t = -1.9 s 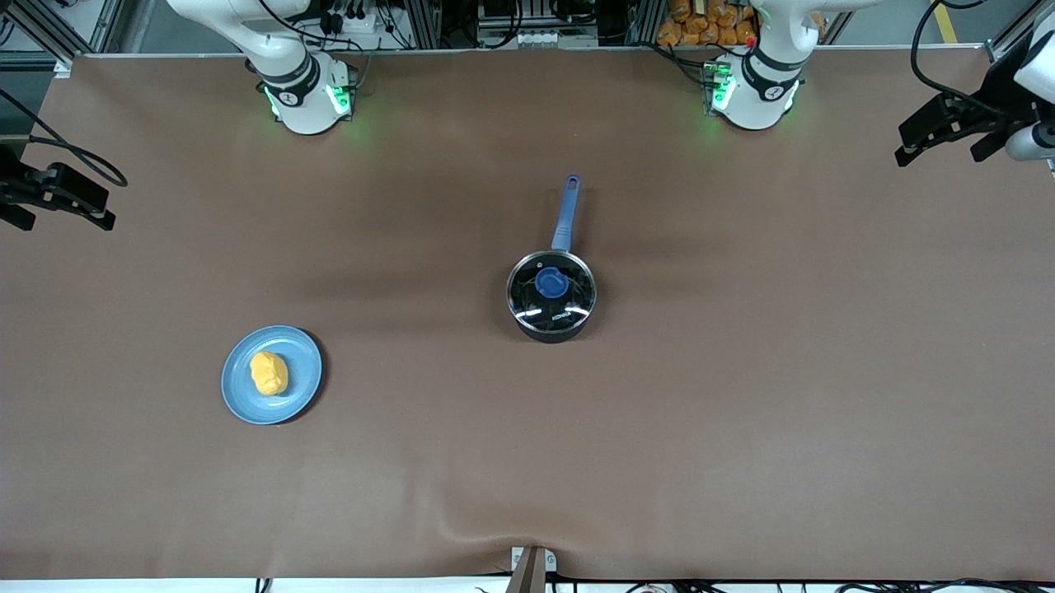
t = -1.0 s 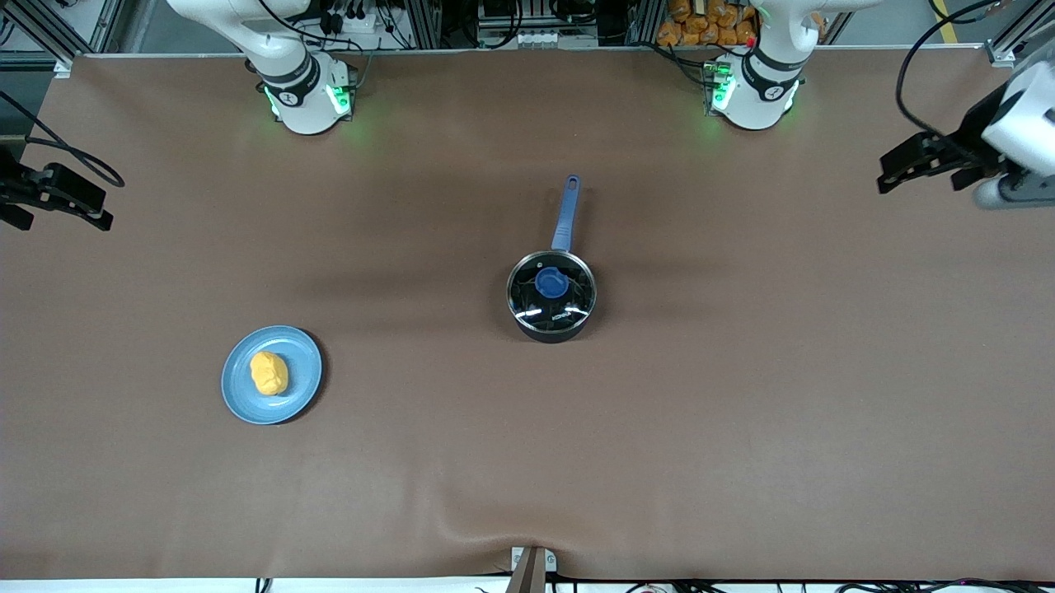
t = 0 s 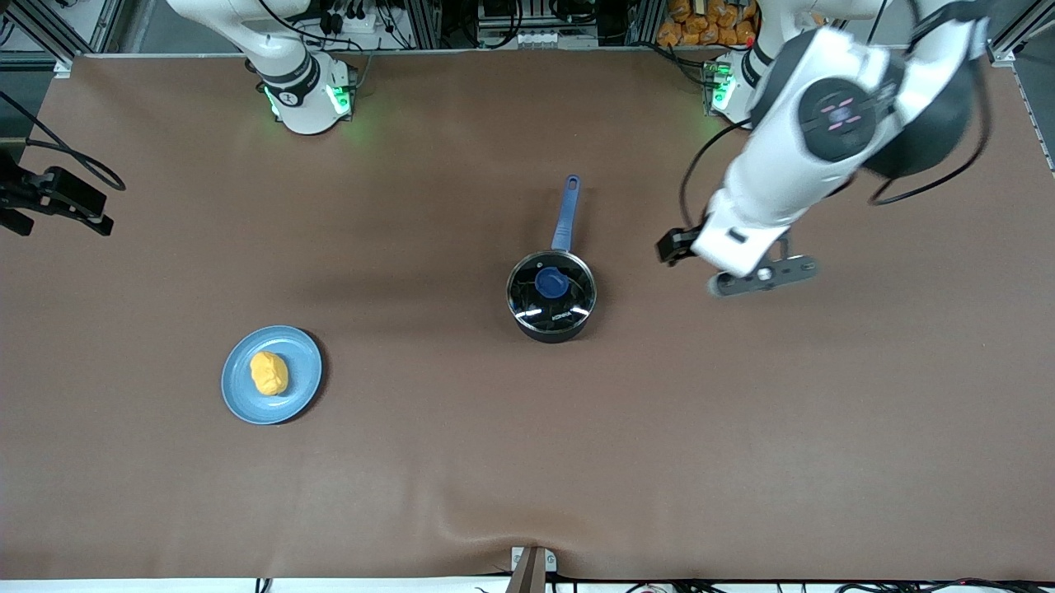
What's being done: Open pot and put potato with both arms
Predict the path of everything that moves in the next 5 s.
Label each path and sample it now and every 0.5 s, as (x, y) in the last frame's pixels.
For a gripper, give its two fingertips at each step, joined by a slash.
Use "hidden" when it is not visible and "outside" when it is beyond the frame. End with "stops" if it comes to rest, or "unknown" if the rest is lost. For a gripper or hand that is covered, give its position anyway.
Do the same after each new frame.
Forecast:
glass lid with blue knob: (551, 290) (551, 290) (551, 290) (551, 290) (551, 290) (551, 290) (551, 293) (579, 298) (636, 294) (716, 280) (790, 268)
robot's left gripper: (670, 262)/(726, 249) (583, 288)/(626, 263) (556, 300)/(590, 269) (540, 303)/(572, 271) (535, 306)/(565, 274) (532, 304)/(561, 272) (539, 301)/(557, 280) (554, 307)/(572, 285) (628, 295)/(653, 273) (709, 280)/(741, 263) (787, 268)/(821, 255)
robot's right gripper: (35, 230)/(108, 230) (46, 246)/(118, 245) (55, 258)/(128, 255) (112, 312)/(176, 308) (183, 348)/(234, 344) (204, 361)/(251, 356) (218, 366)/(264, 360) (224, 370)/(268, 364) (236, 375)/(279, 369) (244, 377)/(285, 371) (261, 376)/(284, 372)

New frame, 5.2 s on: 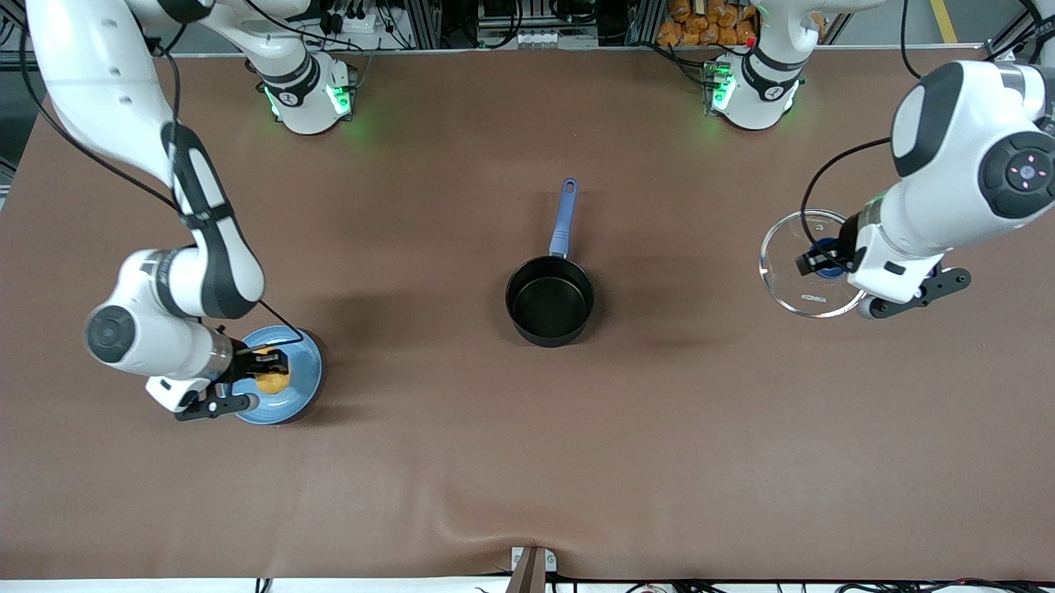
glass lid with blue knob: (814, 264) (821, 272) (816, 274) (813, 280) (808, 284) (795, 290) (778, 295) (771, 296) stops
yellow potato: (272, 372) (321, 347) (439, 311) (527, 306) (545, 303) (549, 309) stops
robot's left gripper: (806, 267)/(839, 254) (814, 276)/(845, 263) (808, 278)/(838, 265) (804, 283)/(832, 271) (803, 286)/(829, 276) (788, 291)/(813, 281) (774, 297)/(798, 289) (767, 297)/(791, 289) (763, 303)/(801, 290) (795, 286)/(840, 271) (830, 252)/(884, 235)
robot's right gripper: (259, 373)/(283, 369) (308, 346)/(335, 344) (429, 308)/(458, 311) (514, 298)/(539, 304) (535, 296)/(560, 301) (538, 307)/(561, 311) (536, 309)/(561, 313) (533, 312)/(563, 318) (477, 295)/(512, 303) (312, 251)/(359, 254) (144, 255)/(205, 248)

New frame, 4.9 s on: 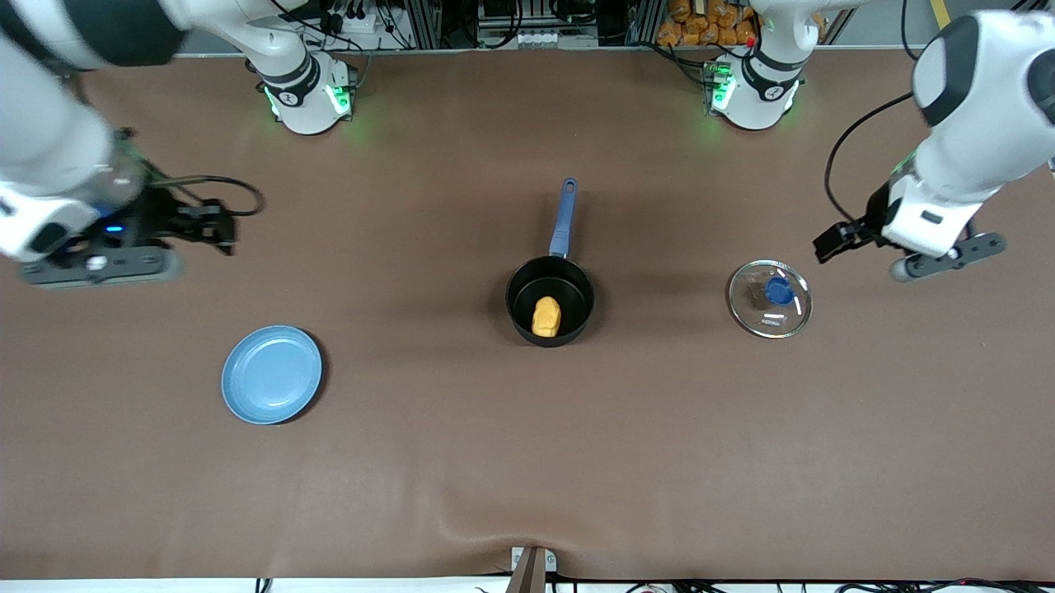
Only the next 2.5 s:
robot's left gripper: (822, 259)/(874, 243) (850, 226)/(909, 208) (866, 195)/(930, 178) (878, 188)/(943, 170) stops
robot's right gripper: (173, 253)/(229, 248) (119, 260)/(192, 253) (118, 260)/(190, 254) (106, 266)/(175, 263) (102, 244)/(171, 241) (76, 244)/(141, 245)

